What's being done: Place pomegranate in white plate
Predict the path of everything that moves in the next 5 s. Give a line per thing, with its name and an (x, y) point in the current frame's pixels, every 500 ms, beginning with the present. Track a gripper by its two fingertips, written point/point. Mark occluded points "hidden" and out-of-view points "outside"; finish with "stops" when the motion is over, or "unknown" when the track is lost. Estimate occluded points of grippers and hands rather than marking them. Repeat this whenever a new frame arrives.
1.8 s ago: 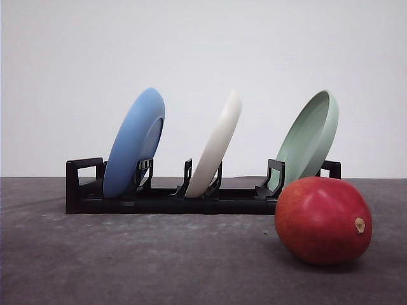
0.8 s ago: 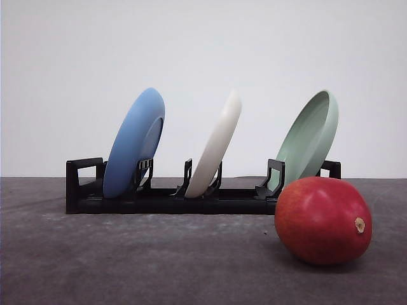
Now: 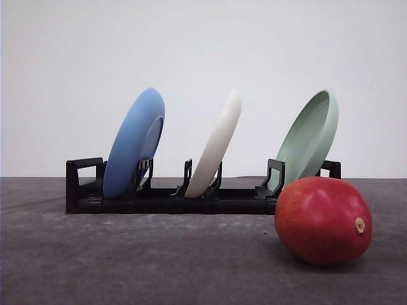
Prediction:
white plate: (214, 144) (214, 144) (214, 144) (214, 144) (214, 144) (214, 144) (213, 135) (206, 106) (197, 67) (186, 64) (176, 152)
robot's left gripper: outside outside (43, 12)/outside (155, 64)/(172, 59) (216, 97)/(235, 95) (238, 126)/(243, 126) (240, 119)/(240, 119) (230, 70)/(230, 70) (219, 13)/(219, 13) outside (185, 99)/(186, 99)

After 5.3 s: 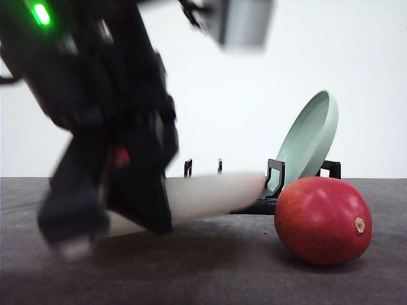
white plate: (170, 205) (162, 241) stops
red pomegranate: (323, 220) (323, 220) (323, 220) (323, 220) (323, 220) (323, 220) (323, 220) (324, 220) (312, 194) (267, 153) (180, 198)
robot's left gripper: (184, 175)/(184, 175) (177, 236)/(174, 263) (194, 189)/(210, 201) (90, 124)/(112, 113) (29, 72)/(53, 62) outside/(19, 77) stops
robot's right gripper: outside outside outside outside outside (392, 76)/outside (313, 114)/(357, 133) (278, 190)/(333, 203) (290, 236)/(332, 241) (259, 157)/(294, 164) (153, 206)/(191, 211)

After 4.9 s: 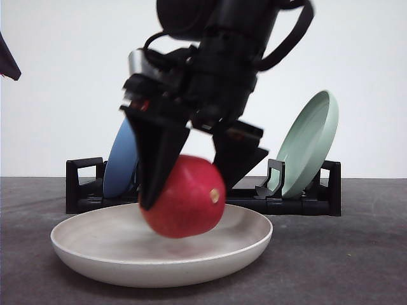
red pomegranate: (182, 196) (174, 203) (172, 207) (170, 210) stops
robot's left gripper: outside/(19, 77) outside/(19, 77) outside/(19, 77) outside/(19, 77) outside/(19, 76) outside/(12, 80) (6, 73)/(6, 73) outside outside outside outside
robot's right gripper: (152, 207)/(190, 211) (139, 216)/(178, 219) (129, 223)/(183, 226) (124, 125)/(170, 143) (251, 135)/(290, 155) (330, 130)/(364, 145) (348, 139)/(350, 140) stops

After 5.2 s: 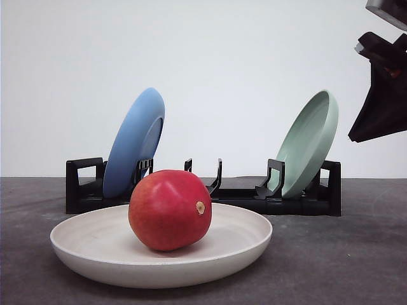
robot's right gripper: (348, 139)/(350, 140) (355, 138)/(357, 138) outside outside outside stops

